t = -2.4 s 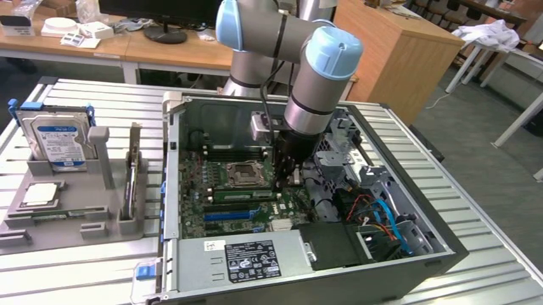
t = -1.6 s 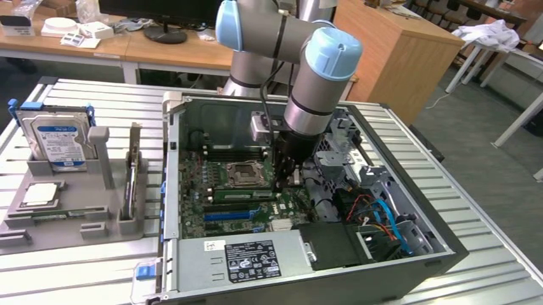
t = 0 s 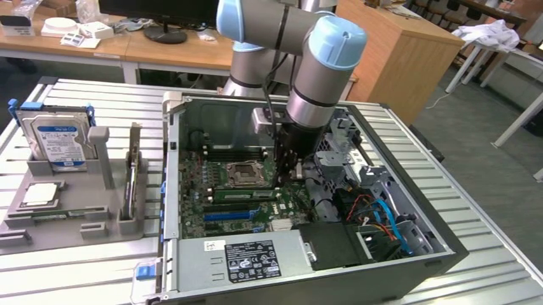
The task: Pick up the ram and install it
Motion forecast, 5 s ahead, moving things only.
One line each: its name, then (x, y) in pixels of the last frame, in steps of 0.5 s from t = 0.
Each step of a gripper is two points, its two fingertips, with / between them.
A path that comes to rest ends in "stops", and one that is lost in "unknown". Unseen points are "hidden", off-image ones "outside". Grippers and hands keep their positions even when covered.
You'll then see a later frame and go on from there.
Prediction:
gripper: (277, 187)/(277, 187) (278, 184)/(278, 184) (278, 184)/(278, 184) (273, 185)/(273, 185) (266, 185)/(266, 185) (259, 185)/(259, 185) (253, 185)/(253, 185) (248, 185)/(248, 185) (244, 186)/(244, 186) (240, 186)/(240, 186) (237, 186)/(237, 186)

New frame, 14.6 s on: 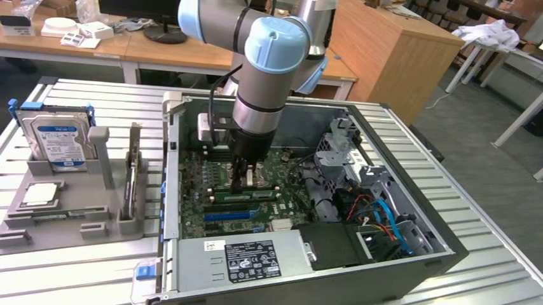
gripper: (235, 193)/(235, 193) (235, 193)/(235, 194) (235, 194)/(235, 194) (235, 193)/(235, 193) (235, 190)/(235, 190) (237, 185)/(237, 185) (238, 179)/(238, 179) (239, 175)/(239, 175) (240, 170)/(240, 171) (241, 165)/(241, 165) (242, 159)/(242, 159)

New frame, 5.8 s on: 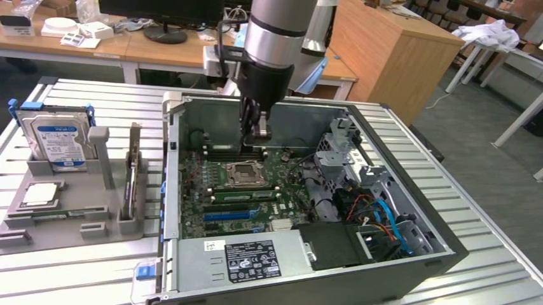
gripper: (244, 151)/(244, 151) (245, 147)/(245, 147) (245, 144)/(245, 144) (245, 144)/(245, 144) (247, 144)/(247, 144) (250, 144)/(250, 144) (253, 144)/(253, 144) (258, 144)/(258, 144) (263, 144)/(263, 144) stops

